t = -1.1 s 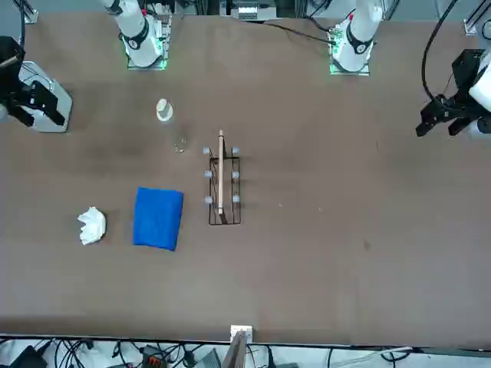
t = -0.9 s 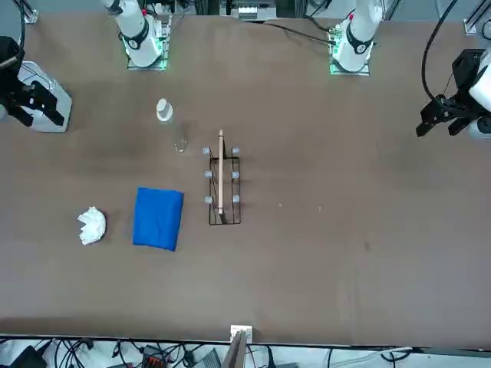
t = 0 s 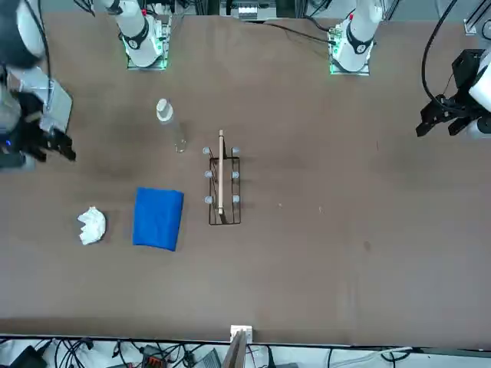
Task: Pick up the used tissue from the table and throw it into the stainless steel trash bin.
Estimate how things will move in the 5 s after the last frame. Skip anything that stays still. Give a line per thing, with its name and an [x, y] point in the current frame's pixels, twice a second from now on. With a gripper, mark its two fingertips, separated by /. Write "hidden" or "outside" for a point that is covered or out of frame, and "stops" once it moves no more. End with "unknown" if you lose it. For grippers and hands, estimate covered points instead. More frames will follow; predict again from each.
crumpled white tissue: [92, 225] [92, 225] [92, 225] [92, 225] [92, 225] [92, 224] [92, 221] [92, 219] [65, 193] [38, 168] [19, 127]
left gripper: [74, 159]/[44, 161] [85, 198]/[59, 201] [107, 225]/[81, 228] [109, 235]/[85, 237] [109, 238]/[86, 240] [108, 235]/[89, 237] [105, 232]/[91, 233] [102, 229]/[94, 229] [76, 205]/[69, 205] [51, 181]/[44, 181] [32, 136]/[25, 138]

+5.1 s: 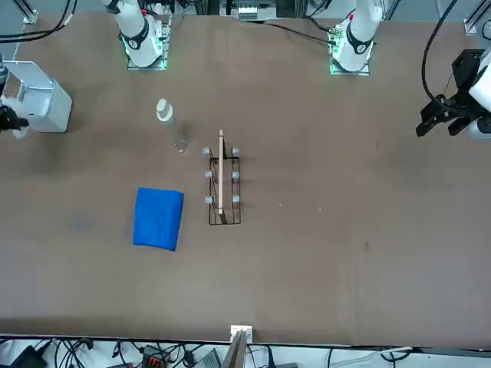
crumpled white tissue: [15, 117] [24, 100] [26, 91] hidden hidden hidden hidden hidden hidden hidden hidden
left gripper: [28, 124]/[21, 127] [35, 106]/[28, 110] [40, 96]/[33, 101] [40, 95]/[29, 104] [25, 110]/[11, 125] [25, 140]/[1, 156] [53, 153]/[25, 166] [73, 159]/[42, 169] [74, 145]/[41, 152] [82, 133]/[49, 137] [79, 125]/[44, 128]

